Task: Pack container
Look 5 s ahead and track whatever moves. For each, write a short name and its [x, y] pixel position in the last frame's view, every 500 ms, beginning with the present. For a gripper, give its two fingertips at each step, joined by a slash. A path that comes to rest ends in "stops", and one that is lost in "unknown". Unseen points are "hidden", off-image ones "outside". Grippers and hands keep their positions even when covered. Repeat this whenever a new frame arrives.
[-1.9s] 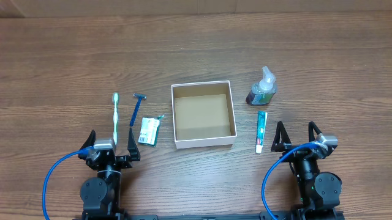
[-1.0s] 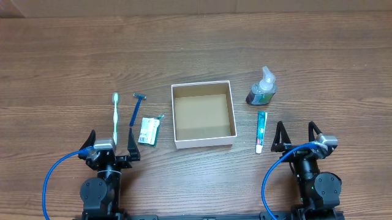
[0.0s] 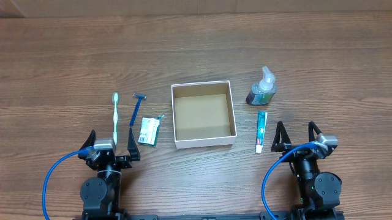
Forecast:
clear soap pump bottle: [262, 89] [262, 89] [262, 89] [262, 89] [262, 89] [262, 89] [262, 89] [262, 89] [263, 89] [268, 82] [237, 68]
robot's right gripper: [280, 124]/[309, 124] [280, 124]/[309, 124] [280, 124]/[309, 124] [276, 124]/[306, 121] [284, 100]/[319, 95] [263, 68]/[293, 68] [257, 78]/[283, 75] [259, 80]/[273, 77] [261, 79]/[270, 77] [264, 76]/[272, 74] [232, 56]/[241, 54]

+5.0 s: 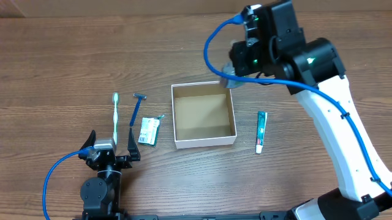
clear soap pump bottle: [237, 68] [221, 81] [216, 89] [217, 94] [219, 95] stops
robot's right gripper: [232, 56]/[241, 54] [214, 66]/[223, 63] [209, 72]/[217, 70] [210, 80]/[217, 78] [202, 84]/[231, 76] [221, 81]/[255, 77] [287, 99]/[326, 107] [280, 107]/[314, 116] [266, 124]/[288, 129] [260, 133]/[280, 136] [251, 135]/[270, 136]

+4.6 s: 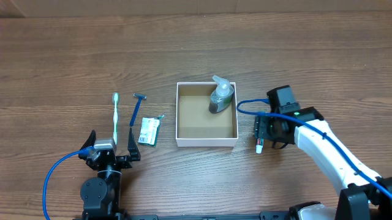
teal toothpaste tube: [261, 131] [261, 131] [261, 131] [261, 131] [263, 131] [249, 108] [248, 116] [247, 123] stops
robot's right gripper: [256, 132]/[276, 133] [252, 135]/[270, 136] [254, 137]/[269, 139] [255, 137]/[266, 139] [262, 139]/[264, 140] [254, 107]/[262, 107] [239, 113]/[248, 113] [247, 122]/[259, 123] [239, 132]/[252, 133] [233, 131]/[247, 130] [244, 126]/[259, 127]

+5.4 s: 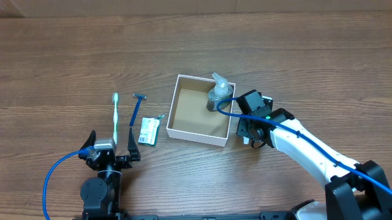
teal toothpaste tube: [248, 123] hidden hidden [253, 125] [265, 101] [222, 114] hidden [224, 120] stops
robot's right gripper: [244, 128]/[258, 131] [244, 130]/[258, 133] [247, 133]/[255, 135] [251, 136]/[254, 136] [259, 116]/[262, 117] [225, 128]/[230, 127] [211, 129]/[224, 126] [248, 122]/[283, 123] [327, 117]/[361, 137] stops

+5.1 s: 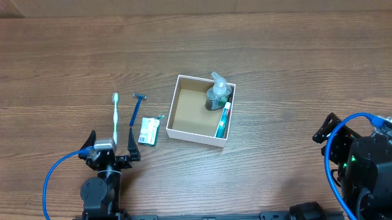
robot's left gripper: [96, 130]/[130, 129] [96, 130]/[130, 129] [96, 130]/[130, 129] [96, 130]/[130, 129] [110, 128]/[142, 132] [110, 127]/[142, 130] [114, 99]/[145, 96] [117, 111]/[146, 107] [138, 115]/[162, 119] [148, 117]/[173, 122] [142, 124]/[167, 127]

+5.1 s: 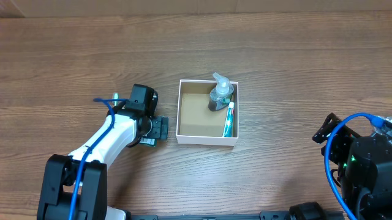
green and white packet: [149, 131] [166, 124] [182, 117] [198, 110] [199, 111] stops
blue disposable razor: hidden hidden hidden [137, 109] hidden hidden hidden hidden hidden [145, 110] [145, 110]
robot's left gripper: [139, 126]/[165, 128] [145, 129]/[157, 129] [151, 101]/[164, 101] [192, 107]/[206, 107] [142, 101]/[169, 99] [128, 98]/[151, 100] [129, 110]/[151, 113] [140, 112]/[148, 114] [142, 112]/[144, 113] [137, 97]/[154, 99] [147, 109]/[151, 109]

